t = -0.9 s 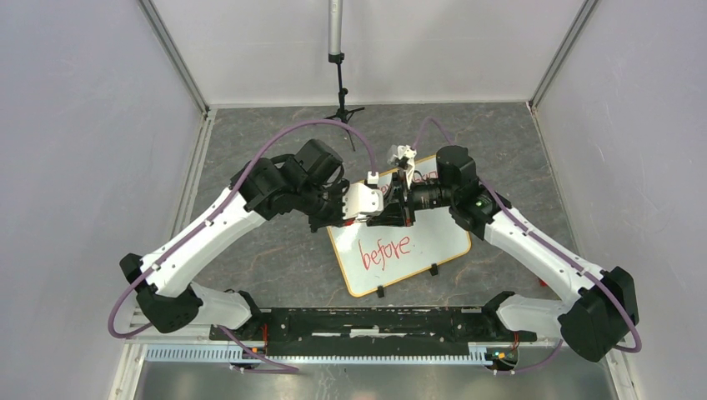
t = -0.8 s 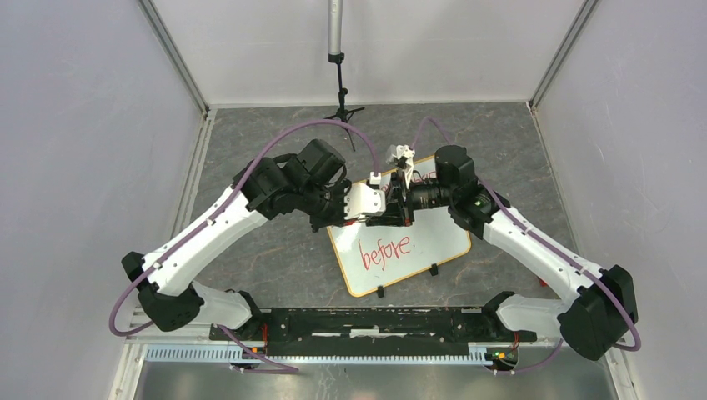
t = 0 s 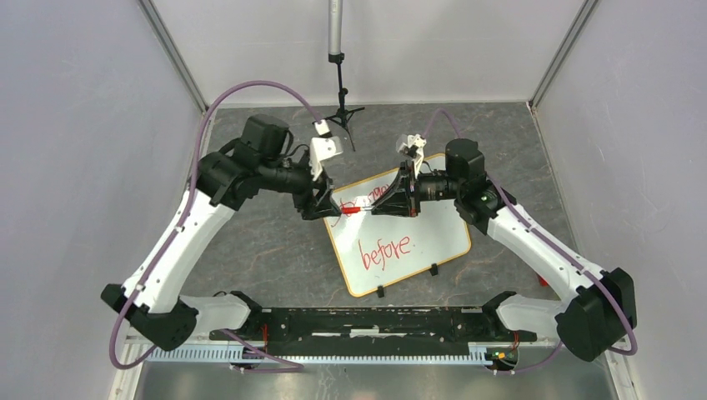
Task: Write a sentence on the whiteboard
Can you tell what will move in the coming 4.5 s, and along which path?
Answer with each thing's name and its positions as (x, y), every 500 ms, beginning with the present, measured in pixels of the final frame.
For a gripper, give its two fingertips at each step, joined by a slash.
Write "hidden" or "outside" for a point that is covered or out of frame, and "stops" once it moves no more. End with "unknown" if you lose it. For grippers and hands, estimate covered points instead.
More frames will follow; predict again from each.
red-capped marker: (363, 209) (365, 212) (367, 216) (369, 220) (339, 202) (292, 208) (264, 216) (265, 226) stops
robot's left gripper: (337, 190)/(343, 213) (345, 212)/(347, 228) (353, 227)/(354, 229) (353, 231)/(353, 233) (315, 184)/(316, 186) (255, 195)/(256, 195) (251, 233)/(252, 233) (248, 242)/(253, 244) (230, 213)/(254, 223) (220, 168)/(247, 171)
robot's right gripper: (372, 209)/(372, 208) (370, 212)/(370, 211) (369, 218)/(369, 216) (368, 222)/(367, 220) (398, 188)/(404, 162) (430, 184)/(443, 162) (435, 202)/(451, 179) (438, 201)/(455, 180) (448, 187)/(467, 166) (486, 162)/(511, 147)

